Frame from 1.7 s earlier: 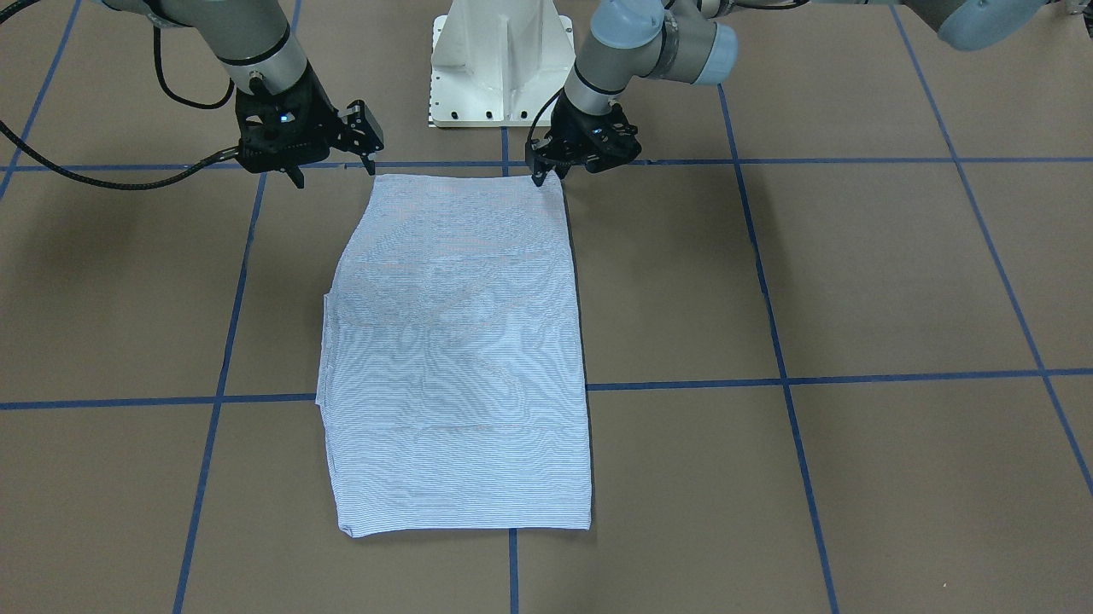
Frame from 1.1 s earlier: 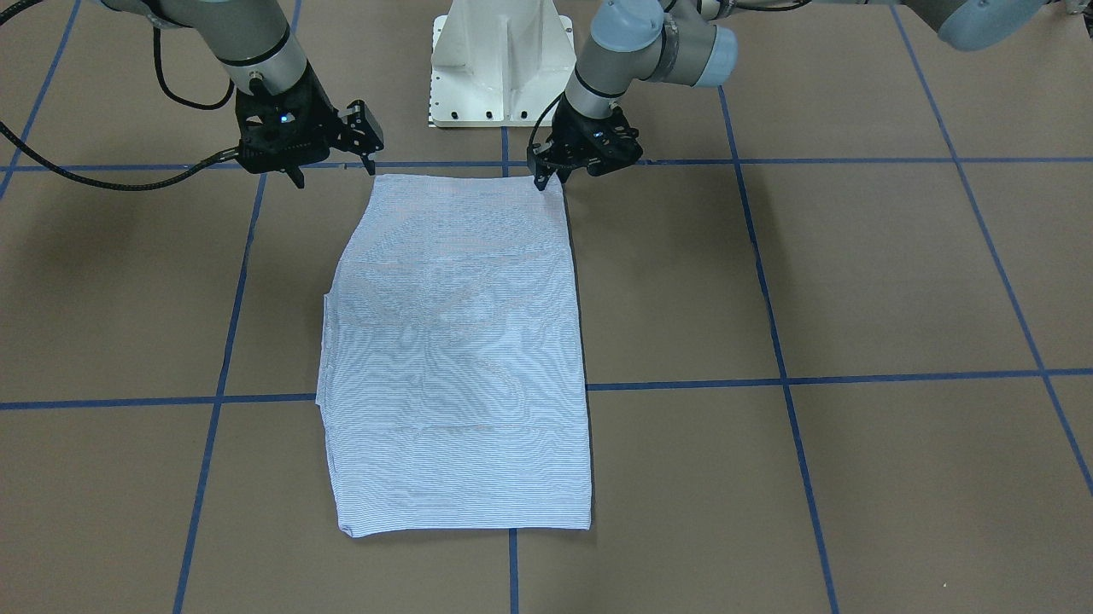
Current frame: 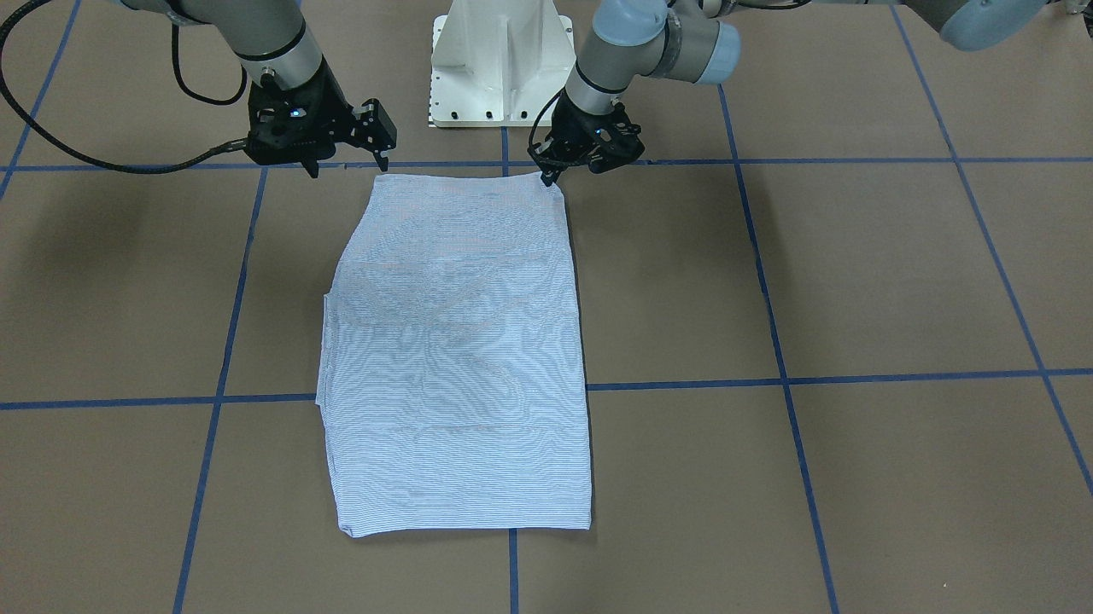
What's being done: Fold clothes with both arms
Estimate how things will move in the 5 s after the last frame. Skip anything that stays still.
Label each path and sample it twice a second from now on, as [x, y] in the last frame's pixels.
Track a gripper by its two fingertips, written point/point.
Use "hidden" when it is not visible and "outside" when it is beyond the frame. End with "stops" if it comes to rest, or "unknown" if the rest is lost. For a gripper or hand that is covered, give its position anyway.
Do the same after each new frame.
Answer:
robot's right gripper: [382, 168]/[319, 174] [419, 172]/[360, 167] [425, 190]/[371, 175] [428, 191]/[377, 175] [423, 191]/[373, 174] [419, 194]/[370, 177] [418, 195]/[369, 178] [417, 195]/[369, 178] [413, 194]/[376, 181] [406, 190]/[392, 185] [406, 188]/[396, 185]

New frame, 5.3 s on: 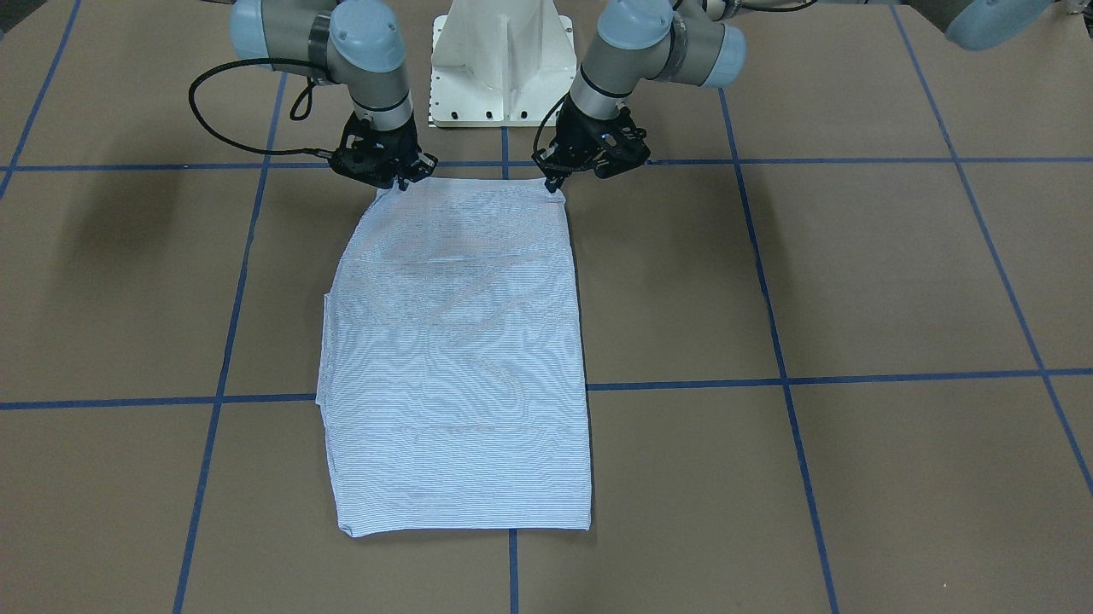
light blue striped shirt: [458, 358] [458, 357] [467, 311] [478, 258] [488, 226] [497, 197] [500, 201] [500, 226] [499, 246] [497, 264] [495, 272]
robot's left gripper: [550, 190]/[550, 190] [550, 184]/[549, 184] [555, 150]/[554, 150] [567, 84]/[566, 84] [572, 7]/[572, 7] [578, 9]/[578, 9] [580, 75]/[580, 75] [588, 140]/[588, 140] [573, 223]/[573, 224] [586, 284]/[585, 284] [585, 324]/[585, 324]
robot's right gripper: [404, 186]/[401, 185] [409, 172]/[408, 172] [401, 137]/[399, 137] [392, 83]/[391, 82] [389, 7]/[388, 7] [395, 23]/[394, 23] [411, 66]/[410, 65] [407, 140]/[406, 140] [408, 205]/[406, 205] [414, 257]/[412, 257] [410, 284]/[408, 283]

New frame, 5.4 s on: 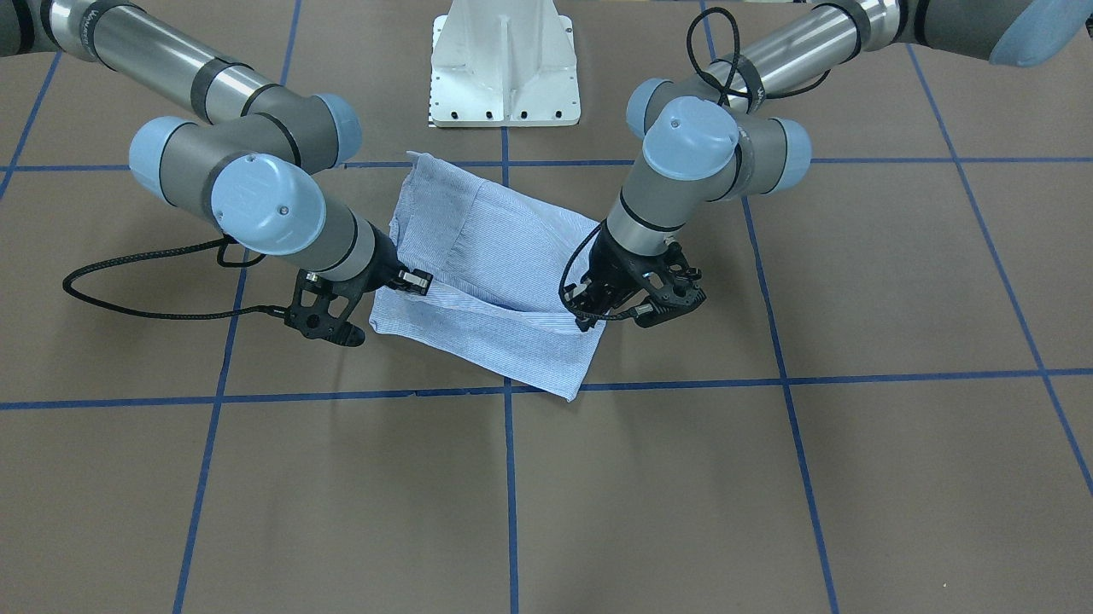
robot's left gripper: [580, 330]/[580, 330] [604, 338]/[572, 349] [624, 338]/[572, 357] [627, 339]/[574, 358] [640, 339]/[587, 356] [671, 338]/[616, 354] [677, 339]/[622, 355] [677, 336]/[622, 352] [678, 336]/[623, 352] [678, 336]/[623, 352] [690, 324]/[633, 335]
robot's right gripper: [410, 288]/[409, 287] [413, 303]/[378, 291] [440, 308]/[384, 305] [456, 296]/[401, 309] [454, 294]/[403, 315] [458, 286]/[415, 305] [443, 292]/[425, 300] [431, 294]/[431, 294] [409, 313]/[409, 313] [398, 327]/[397, 327] [371, 346]/[321, 359]

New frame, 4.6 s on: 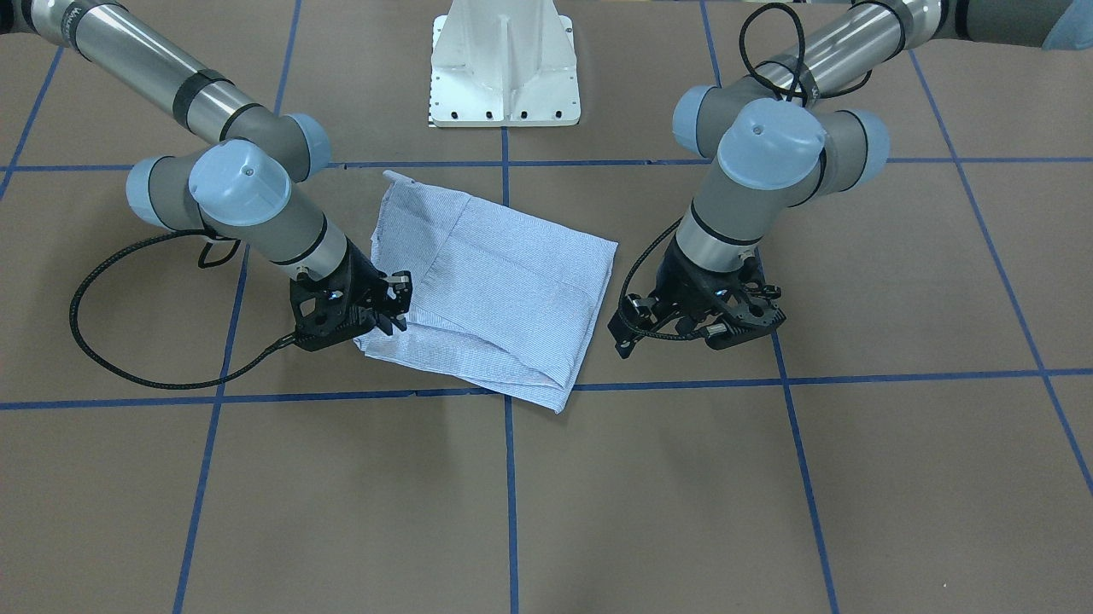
robot's left gripper: [678, 336]/[623, 352] [695, 320]/[638, 330] [807, 284]/[745, 281] [995, 302]/[920, 292] outside outside outside outside outside outside outside
robot's right gripper: [398, 327]/[395, 328] [361, 351]/[307, 364] [193, 376]/[118, 397] outside outside outside outside outside outside outside outside

